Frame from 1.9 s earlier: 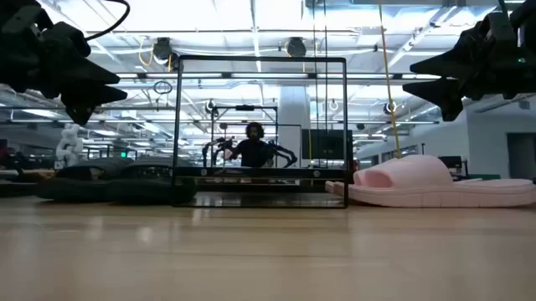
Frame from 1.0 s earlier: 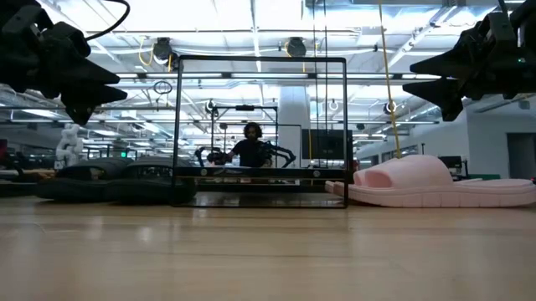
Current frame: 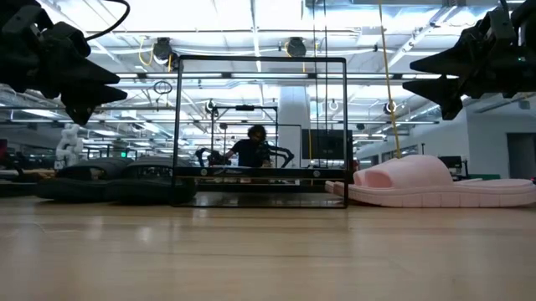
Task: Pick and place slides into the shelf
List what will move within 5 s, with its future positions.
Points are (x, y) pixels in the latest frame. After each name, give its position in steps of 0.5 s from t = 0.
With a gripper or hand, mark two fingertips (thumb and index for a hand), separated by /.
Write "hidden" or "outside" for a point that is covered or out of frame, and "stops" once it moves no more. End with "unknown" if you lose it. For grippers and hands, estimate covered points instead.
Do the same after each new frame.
robot's left gripper: (125, 96)/(119, 83) (125, 96)/(119, 83) (126, 96)/(120, 83) (136, 60)/(132, 42) (133, 36)/(127, 17) (129, 22)/(123, 3) (106, 26)/(105, 9) (98, 81)/(101, 68) (74, 81)/(78, 65) (45, 76)/(36, 72) (65, 86)/(52, 91)
robot's right gripper: (407, 84)/(402, 100) (407, 84)/(402, 99) (408, 63)/(401, 81) (421, 18)/(410, 40) (424, 13)/(412, 35) (422, 15)/(411, 40) outside outside outside stops

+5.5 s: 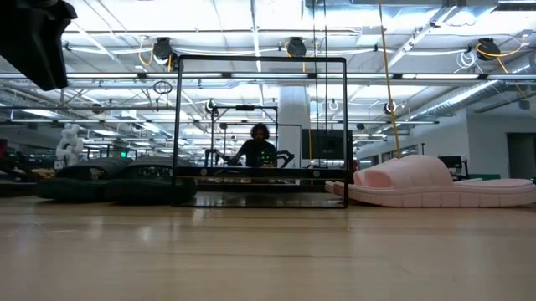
black slide sandal: (89, 180) (89, 180) (89, 180) (89, 180) (89, 180) (89, 180) (91, 181) (102, 181) (112, 155) (121, 128) (131, 102)
robot's left gripper: (64, 87)/(53, 91) (67, 109)/(57, 114) (82, 123)/(75, 132) (75, 142)/(67, 153) (68, 156)/(60, 168) (84, 155)/(79, 168) (90, 164)/(85, 177) (92, 170)/(92, 172) (78, 164)/(78, 164) (73, 114)/(73, 114) (112, 78)/(112, 78)

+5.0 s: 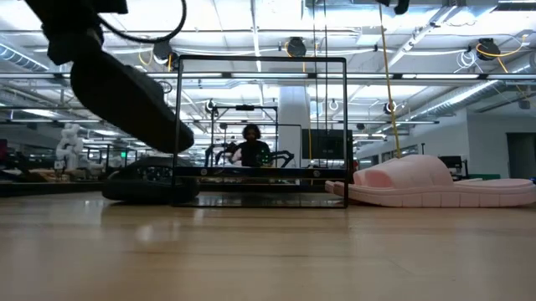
black slide sandal: (131, 102) (174, 38) (195, 27) (215, 16) (237, 7) (256, 10) (260, 10) (263, 10) (267, 13) (269, 16) (271, 15)
robot's left gripper: (112, 78)/(112, 78) (153, 14)/(153, 14) outside outside outside outside outside outside outside outside outside
robot's right gripper: outside outside outside outside outside outside/(280, 2) outside/(280, 4) outside/(279, 1) outside/(278, 5) outside/(275, 6) outside

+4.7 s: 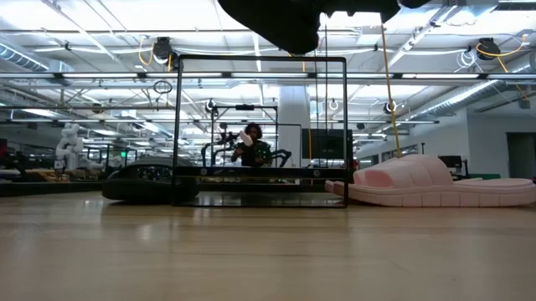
black slide sandal: (270, 17) (272, 15) (282, 17) (286, 33) (286, 48) (277, 49) (268, 76) (276, 90) (279, 108) (279, 105) (267, 112)
robot's left gripper: outside outside outside outside outside outside outside (174, 2)/(175, 4) (163, 18)/(164, 19) stops
robot's right gripper: outside/(274, 3) outside outside (275, 14)/(275, 14) (271, 31)/(271, 31) (261, 27)/(261, 27) (246, 49)/(246, 49) (255, 73)/(255, 73) (261, 91)/(261, 91) (264, 87)/(264, 87) (253, 97)/(253, 97)

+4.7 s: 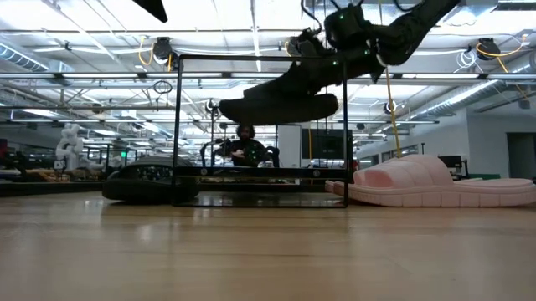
black slide sandal: (278, 103) (260, 119) (265, 124) (264, 130) (260, 135) (258, 141) (259, 148) (259, 151) stops
robot's left gripper: (163, 19)/(164, 20) (162, 25)/(163, 26) (159, 32)/(160, 33) stops
robot's right gripper: (265, 90)/(265, 90) (249, 104)/(249, 104) (255, 116)/(255, 116) (246, 122)/(246, 122) (247, 123)/(247, 123) (246, 132)/(246, 132) (246, 137)/(246, 137) (248, 139)/(248, 139) (251, 140)/(251, 140) (248, 139)/(248, 139) (244, 145)/(244, 145)

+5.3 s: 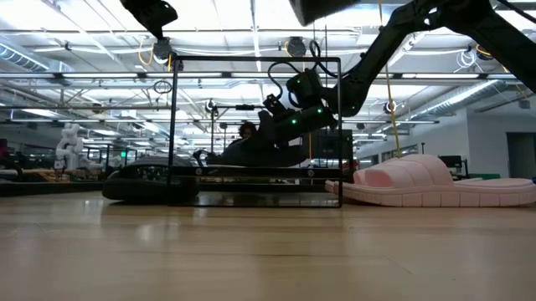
human hand: outside outside outside (473, 40)/(385, 38) (452, 27)/(364, 18) (437, 84)/(402, 63) (419, 62)/(385, 43) (419, 26)/(384, 13) (465, 32)/(410, 13) outside outside
robot's right gripper: (244, 146)/(244, 146) (246, 154)/(246, 154) (248, 156)/(248, 156) (249, 157)/(250, 158) (248, 156)/(249, 157) (247, 155)/(250, 159) (247, 155)/(250, 159) (247, 149)/(252, 154) (249, 152)/(253, 157) (255, 147)/(259, 152) (255, 147)/(260, 151)

